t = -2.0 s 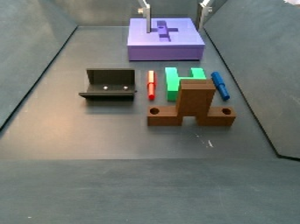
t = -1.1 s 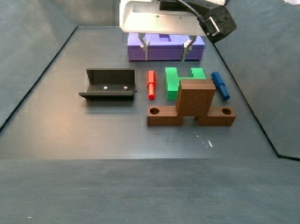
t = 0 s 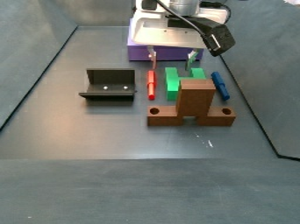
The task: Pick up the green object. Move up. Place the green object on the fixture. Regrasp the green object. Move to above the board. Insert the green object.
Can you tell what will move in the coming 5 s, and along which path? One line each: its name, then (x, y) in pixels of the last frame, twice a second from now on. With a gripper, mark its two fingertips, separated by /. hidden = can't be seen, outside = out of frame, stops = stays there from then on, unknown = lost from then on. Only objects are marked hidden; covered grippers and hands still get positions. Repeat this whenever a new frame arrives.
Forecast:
green U-shaped block: (187, 85) (187, 85) (187, 85) (187, 85) (187, 85) (188, 85) (190, 85) (190, 86) (192, 79) (191, 67) (178, 58)
gripper: (154, 66)/(184, 69) (156, 69)/(186, 71) (158, 72)/(187, 73) (159, 75)/(188, 76) (158, 75)/(188, 76) (167, 75)/(180, 76) (167, 75)/(180, 76) (167, 76)/(180, 77) (169, 76)/(182, 77) (169, 60)/(184, 61) (150, 45)/(165, 46)

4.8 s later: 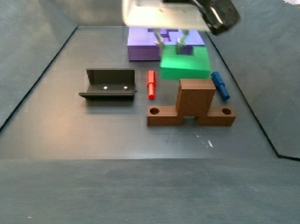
green U-shaped block: (185, 63) (167, 51) (149, 40) (133, 42) (118, 55) (110, 64) (109, 68) (109, 71) (111, 73) stops
gripper: (160, 54)/(175, 55) (138, 32)/(154, 34) (124, 19)/(140, 20) (107, 18)/(123, 20) (94, 41)/(110, 42) (81, 45)/(98, 46) (83, 48)/(99, 49) (86, 51)/(102, 52) (90, 58)/(105, 59) (77, 52)/(112, 53) (68, 34)/(106, 35)

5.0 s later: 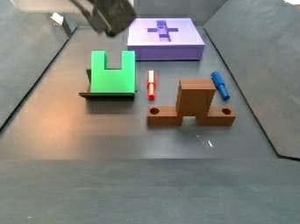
gripper: (68, 34)/(106, 35) (65, 33)/(102, 32) (60, 28)/(98, 30) (61, 21)/(99, 24) (70, 30)/(108, 28) (72, 39)/(109, 37) (74, 52)/(110, 51) (77, 60)/(111, 59) (79, 66)/(113, 65) (89, 65)/(104, 65) (87, 65)/(102, 64)

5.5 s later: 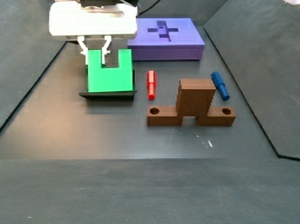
green U-shaped block: (110, 72) (110, 69) (98, 2) hidden hidden hidden hidden hidden (164, 0) (163, 6) (163, 12)
gripper: (88, 65)/(103, 64) (88, 59)/(103, 59) outside outside outside outside outside outside outside outside (145, 2)/(157, 3)

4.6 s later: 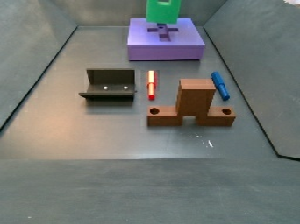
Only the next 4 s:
green U-shaped block: (163, 7) (164, 13) (164, 14) (164, 15) (163, 15) (165, 16) (165, 18) (165, 24) (164, 28)
gripper: outside (146, 2)/(157, 3) (147, 4)/(159, 5) (145, 4)/(157, 5) (146, 5)/(157, 6) (148, 5)/(159, 6) (148, 9)/(159, 9) (147, 16)/(158, 16) (146, 22)/(157, 22)

